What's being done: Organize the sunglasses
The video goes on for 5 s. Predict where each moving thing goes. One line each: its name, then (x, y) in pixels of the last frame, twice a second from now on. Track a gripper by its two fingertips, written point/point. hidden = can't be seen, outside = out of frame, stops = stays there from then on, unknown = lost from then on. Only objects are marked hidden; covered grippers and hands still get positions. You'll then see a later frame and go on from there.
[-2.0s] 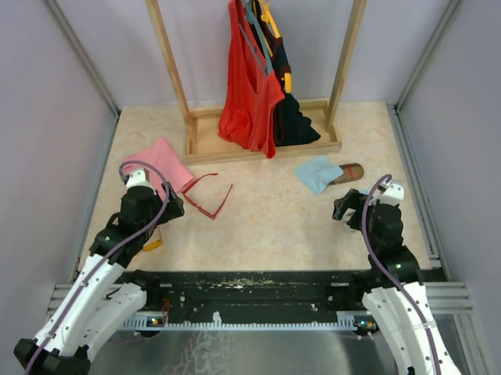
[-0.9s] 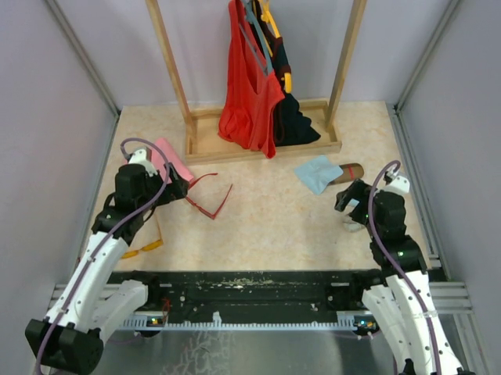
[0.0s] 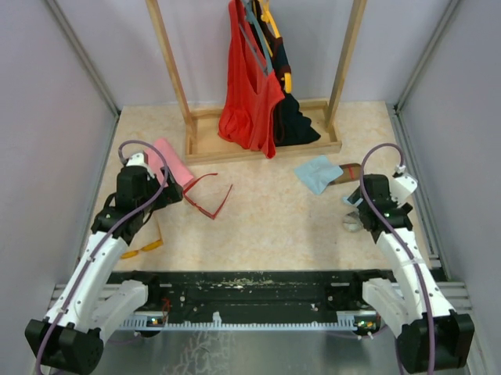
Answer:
robot's right gripper: (361, 198)/(384, 217) (357, 202)/(378, 222) (358, 209)/(375, 225) (358, 211)/(371, 223) (367, 208)/(368, 209) (355, 207)/(376, 222) (357, 208)/(378, 225) (358, 206)/(379, 223) (358, 205)/(380, 222) (358, 209)/(378, 223) (364, 202)/(380, 214)

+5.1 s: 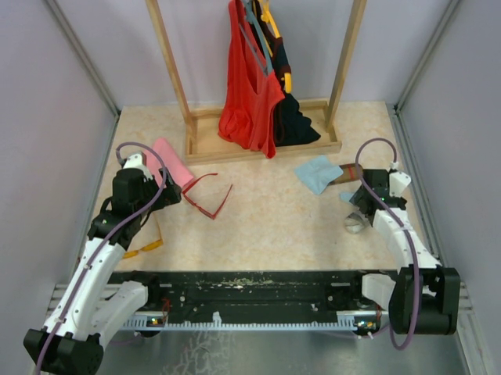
map-print glasses case: (363, 213) (363, 213) (359, 211) (328, 204) (288, 223) (278, 231) stops
robot's left gripper: (153, 195)/(179, 188) (153, 195)/(179, 188) (153, 195)/(179, 188) (153, 195)/(179, 188) (153, 195)/(179, 188) (153, 195)/(179, 188) (153, 195)/(179, 188) (153, 195)/(179, 188) (158, 195)/(183, 187) (202, 211)/(226, 206) (216, 217)/(241, 210)
robot's right gripper: (362, 202)/(382, 217) (356, 210)/(377, 225) (360, 211)/(374, 221) (313, 196)/(331, 198) (270, 231)/(285, 222) (267, 237)/(285, 224) (265, 231)/(285, 219) (267, 237)/(286, 225) (272, 223)/(295, 221) (300, 224)/(318, 228) (300, 235)/(313, 235)

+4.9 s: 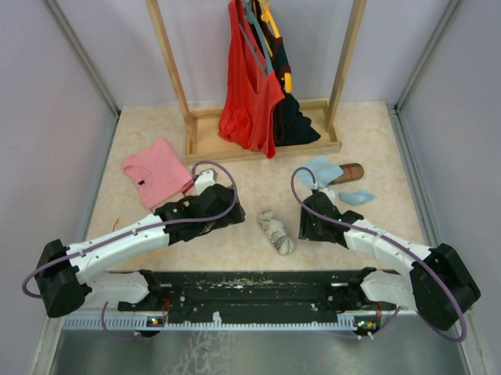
map-print glasses case: (276, 232) (276, 232) (276, 232) (276, 232) (276, 232) (276, 232) (276, 232) (275, 231) (272, 221) (267, 208) (266, 202)
robot's left gripper: (217, 218)/(243, 212) (205, 212)/(228, 203) (205, 215)/(231, 208) (240, 217)/(267, 217) (257, 231)/(283, 232) (260, 231)/(286, 232) (263, 232)/(284, 233) (264, 231)/(282, 232) (265, 212)/(282, 216) (260, 203)/(271, 211) (261, 198)/(268, 212)
robot's right gripper: (300, 233)/(314, 235) (294, 239)/(308, 239) (289, 240)/(302, 240) (313, 213)/(331, 219) (315, 219)/(332, 226) (314, 219)/(332, 226) (314, 219)/(332, 226) (314, 219)/(332, 226) (312, 204)/(328, 207) (301, 200)/(315, 194) (285, 211)/(287, 191)

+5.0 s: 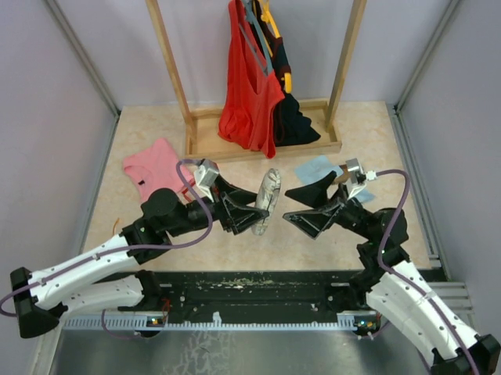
map-print glasses case: (266, 202) (264, 201) (265, 203) (264, 202) (264, 198) (264, 194) (264, 189) (264, 187) (259, 202) (264, 208) (263, 206)
robot's left gripper: (261, 198)/(268, 212) (260, 196)/(265, 213) (261, 197)/(265, 214) (261, 198)/(265, 215) (257, 190)/(264, 206) (243, 171)/(259, 182) (238, 176)/(254, 186) (223, 176)/(244, 190) (189, 190)/(213, 197) (173, 196)/(197, 201) (167, 202)/(191, 207)
robot's right gripper: (284, 212)/(286, 191) (270, 211)/(270, 187) (267, 210)/(267, 186) (264, 207)/(264, 190) (262, 197)/(265, 184) (261, 174)/(273, 170) (258, 178)/(271, 173) (263, 190)/(277, 181) (257, 210)/(267, 194) (261, 214)/(260, 200) (260, 211)/(256, 199)

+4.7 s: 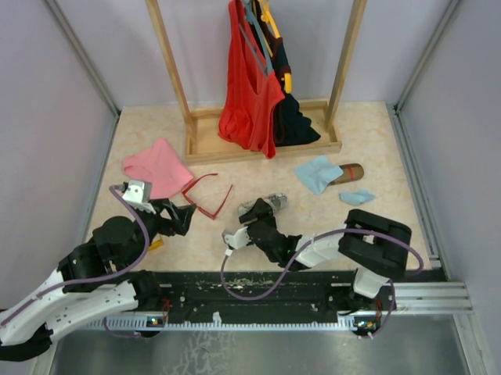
map-print glasses case: (263, 206) (264, 205) (265, 210) (265, 216) (264, 220) (265, 219) (265, 219) (265, 219) (265, 219) (264, 209) (261, 203)
robot's left gripper: (170, 199)/(195, 205) (166, 202)/(191, 207) (167, 203)/(191, 208) (166, 203)/(191, 207) (167, 204)/(192, 209) (206, 209)/(229, 217) (231, 205)/(248, 210) (231, 207)/(247, 213) (229, 207)/(246, 213) (222, 204)/(239, 209) (214, 204)/(232, 209)
robot's right gripper: (260, 212)/(258, 199) (259, 209)/(257, 198) (263, 216)/(261, 202) (261, 224)/(261, 202) (264, 237)/(273, 210) (284, 211)/(308, 210) (287, 220)/(303, 222) (288, 217)/(297, 218) (285, 216)/(291, 216) (288, 209)/(289, 209) (285, 198)/(286, 197)

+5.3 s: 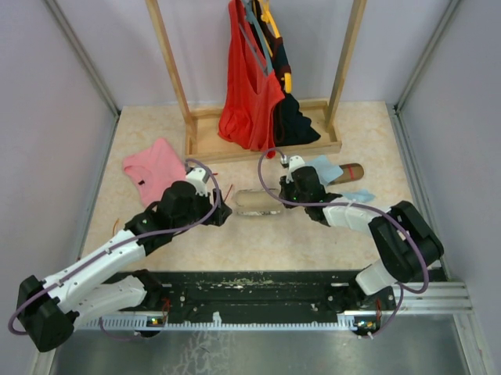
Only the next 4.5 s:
square light blue cleaning cloth: (318, 174) (318, 174) (318, 174) (318, 174) (318, 174) (318, 174) (318, 174) (318, 174) (319, 176) (323, 187)
robot's left gripper: (213, 206)/(230, 210) (210, 205)/(229, 209) (200, 207)/(223, 209) (197, 206)/(222, 205) (191, 201)/(218, 203) (182, 198)/(209, 200) stops
robot's right gripper: (280, 196)/(282, 195) (278, 199)/(289, 195) (287, 185)/(306, 183) (314, 195)/(334, 202) (318, 189)/(334, 198) (316, 187)/(329, 195) (316, 182)/(326, 188) (318, 184)/(322, 187) (321, 183)/(321, 183) (327, 178)/(327, 178)

